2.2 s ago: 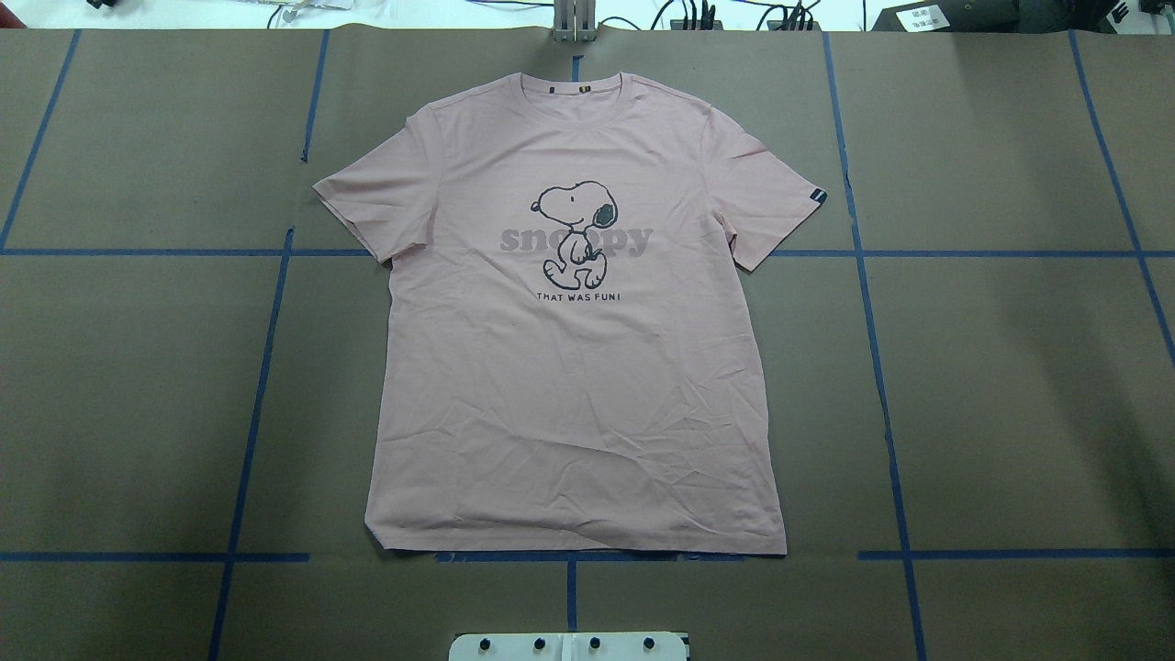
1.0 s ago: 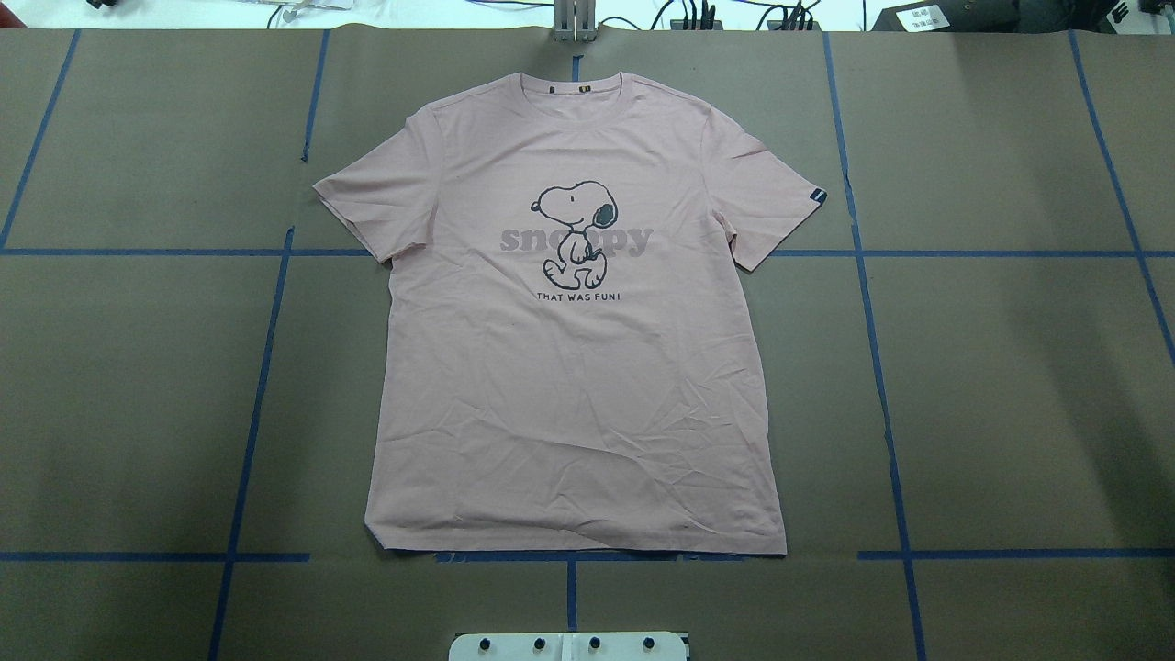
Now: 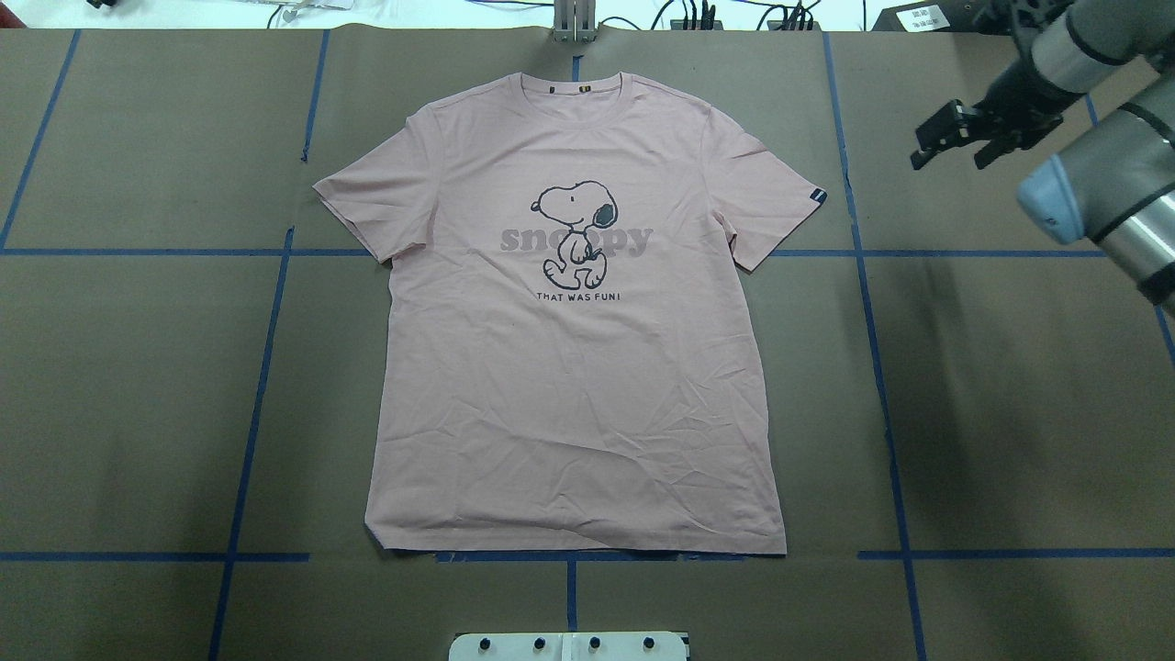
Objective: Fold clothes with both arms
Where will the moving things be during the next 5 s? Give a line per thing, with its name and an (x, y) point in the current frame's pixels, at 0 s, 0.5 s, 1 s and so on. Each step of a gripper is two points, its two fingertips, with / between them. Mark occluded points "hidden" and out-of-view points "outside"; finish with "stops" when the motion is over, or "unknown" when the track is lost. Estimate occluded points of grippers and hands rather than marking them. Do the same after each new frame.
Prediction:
robot's left gripper: outside outside outside outside outside outside outside outside outside outside (42, 175)/(107, 175)
robot's right gripper: (915, 168)/(973, 167) (803, 167)/(854, 177) (794, 184)/(835, 192) (799, 185)/(833, 191) (807, 187)/(829, 191) (812, 191)/(824, 193) (792, 180)/(793, 180) (735, 157)/(736, 157) (664, 174)/(666, 175) (638, 161)/(682, 166) (691, 164)/(752, 173)

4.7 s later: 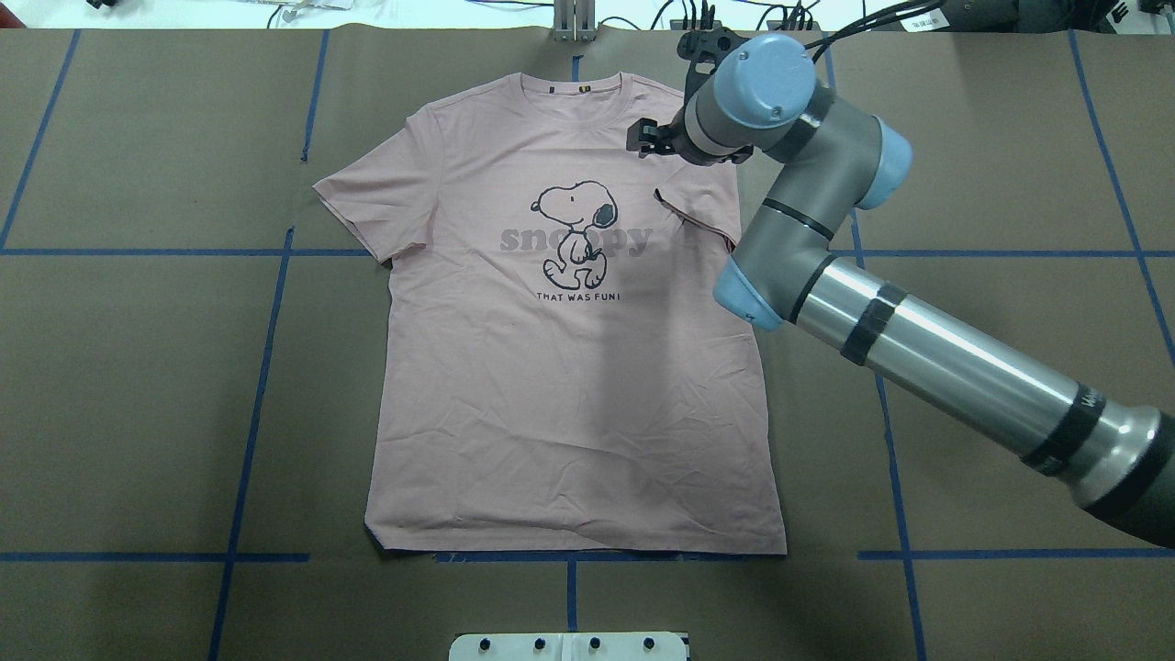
robot's left gripper: outside (128, 178)/(192, 177) (271, 174)/(326, 172) (301, 192)/(345, 192) (329, 192)/(333, 192) (368, 160)/(369, 160) (455, 167)/(456, 167) (460, 158)/(463, 158) (428, 198)/(478, 187) (385, 263)/(437, 250) (374, 272)/(426, 254)
robot's right gripper: (644, 153)/(702, 160) (728, 172)/(788, 183) (764, 186)/(824, 199) (763, 190)/(823, 201) (761, 189)/(822, 200) (761, 191)/(820, 201) (764, 194)/(824, 203) (763, 194)/(823, 202) (714, 218)/(774, 236) (667, 369)/(724, 400) (706, 496)/(762, 527)

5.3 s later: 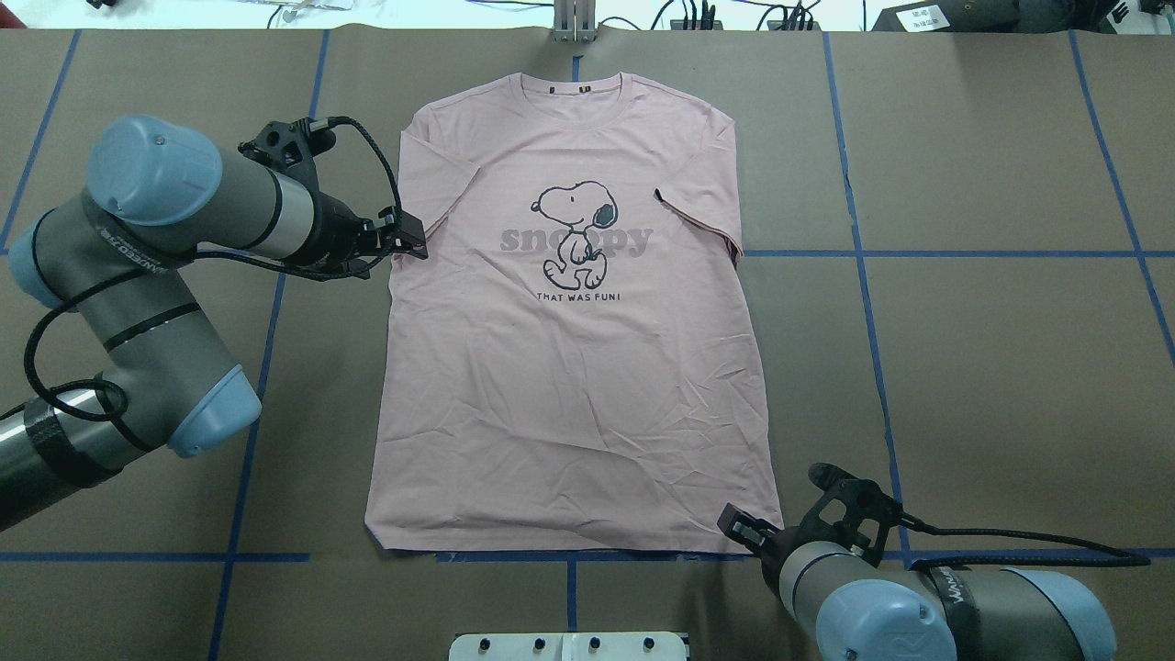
robot's left gripper: (372, 270)/(425, 252) (372, 270)/(424, 251) (372, 269)/(425, 251) (378, 282)/(432, 259) (380, 404)/(439, 375) (381, 506)/(440, 476) (372, 527)/(423, 501) (371, 536)/(413, 515) (392, 530)/(392, 530) (379, 558)/(380, 558) (396, 478)/(397, 478)
robot's right gripper: (737, 518)/(791, 549) (742, 524)/(794, 553) (756, 529)/(782, 544) (762, 537)/(767, 539) (759, 541)/(760, 541) (757, 541)/(758, 542) (756, 541)/(757, 542) (753, 542)/(754, 543) (751, 547)/(752, 548) (762, 592)/(763, 593) (752, 490)/(753, 490)

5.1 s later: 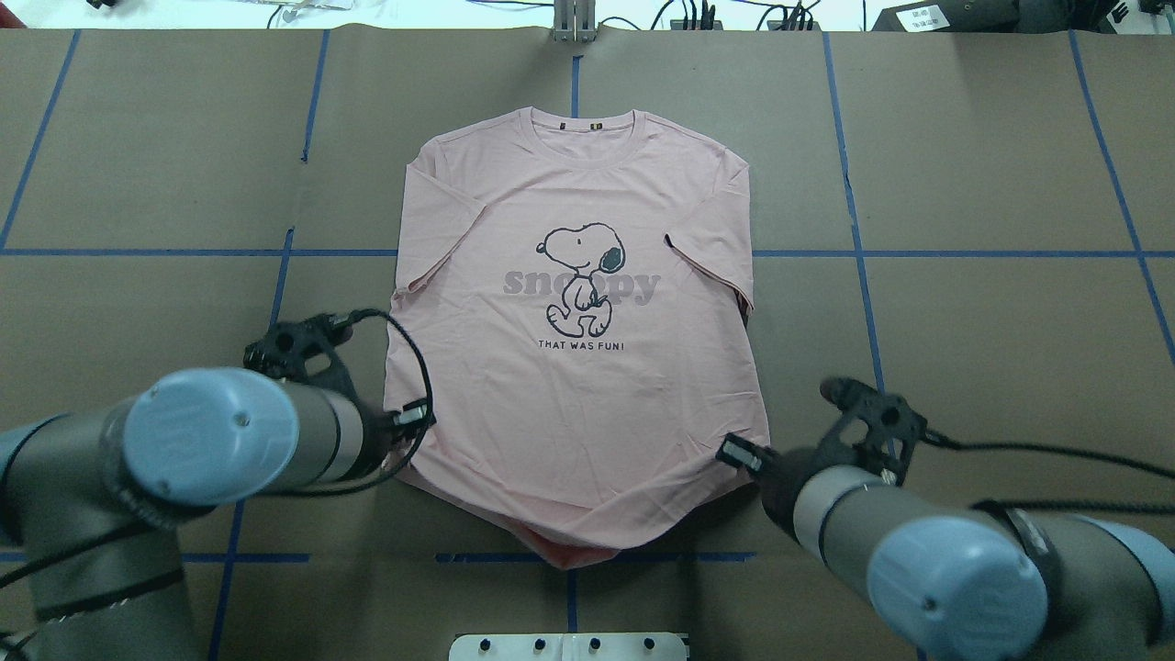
pink Snoopy T-shirt: (578, 330) (576, 272) (573, 240) (571, 229) (571, 229) (571, 229) (571, 229) (571, 229) (571, 229) (571, 229) (602, 274)
robot's left gripper: (402, 446)/(402, 446) (394, 263)/(394, 263) (393, 138)/(394, 138) (402, 107)/(402, 107) (399, 112)/(419, 106) (402, 112)/(430, 103) (382, 126)/(410, 116) stops
robot's right gripper: (745, 458)/(745, 458) (743, 241)/(744, 241) (754, 141)/(755, 142) (746, 126)/(747, 126) (728, 140)/(743, 145) (707, 138)/(742, 150) (733, 256)/(780, 279) (727, 324)/(772, 346) (725, 310)/(761, 328) (734, 312)/(741, 315) (738, 316)/(739, 316)

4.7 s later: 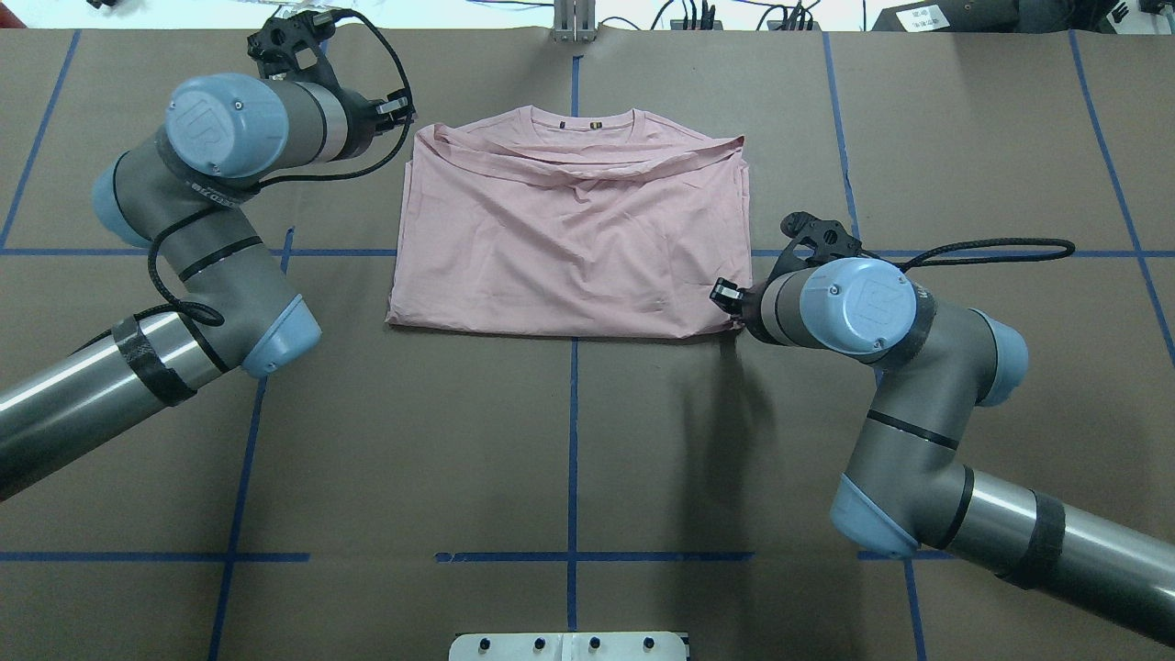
pink Snoopy T-shirt: (571, 229) (617, 296) (663, 362) (701, 423) (712, 463) (712, 463) (712, 463) (714, 463) (714, 463) (705, 458) (683, 442)
robot's left gripper: (380, 128)/(409, 116) (378, 131)/(407, 119) (381, 131)/(409, 118) (383, 128)/(411, 114) (392, 172)/(423, 155) (432, 330)/(465, 314) (463, 437)/(498, 425) (481, 444)/(515, 432) (480, 441)/(504, 433) (484, 421)/(484, 421) (467, 365)/(467, 365)
robot's right gripper: (736, 313)/(737, 314) (754, 324)/(754, 324) (812, 430)/(813, 431) outside outside (774, 493)/(845, 535) (810, 332)/(873, 374) (814, 311)/(877, 352) stops

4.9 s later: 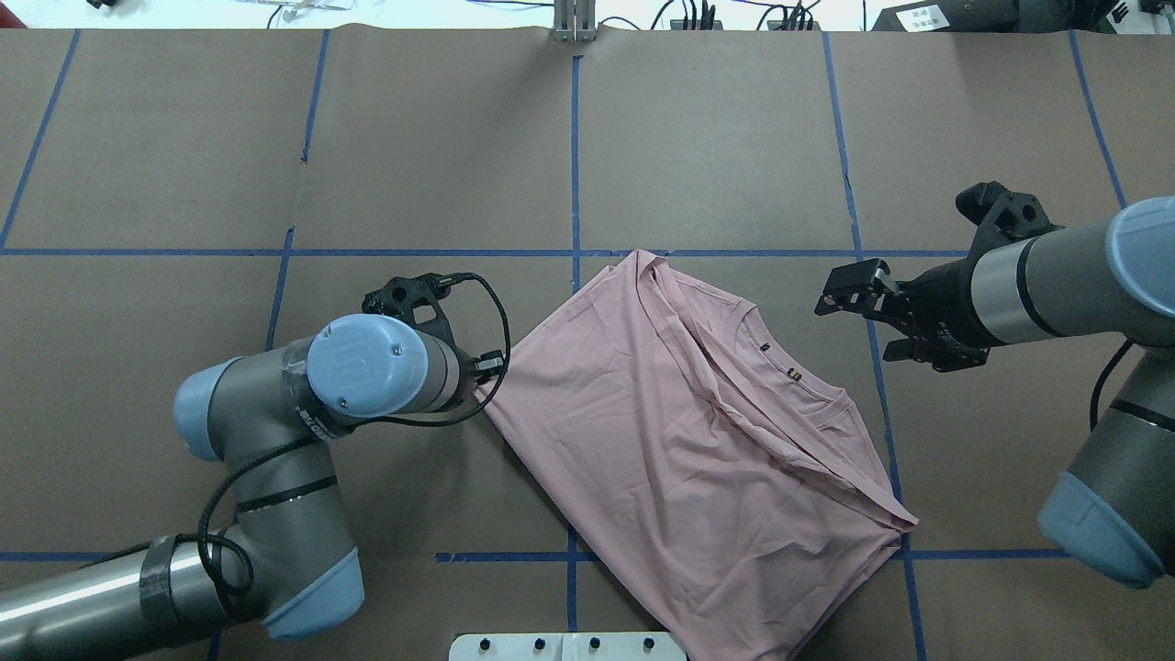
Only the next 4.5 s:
pink Snoopy T-shirt: (694, 452) (610, 375) (566, 326) (547, 305) stops
robot's left gripper: (471, 378)/(472, 378) (452, 214)/(453, 214) (438, 125)/(438, 125) (409, 140)/(430, 131) (392, 156)/(418, 143) (394, 158)/(420, 146) (394, 158)/(421, 146) (394, 158)/(421, 145) (394, 156)/(421, 144) (388, 175)/(415, 159)
robot's right gripper: (819, 309)/(882, 350) (823, 309)/(886, 351) (805, 307)/(867, 348) (684, 348)/(744, 386) (620, 404)/(672, 437) (629, 415)/(671, 441) (632, 418)/(673, 443) (637, 421)/(670, 441) (648, 429)/(651, 430) (653, 429)/(656, 431)

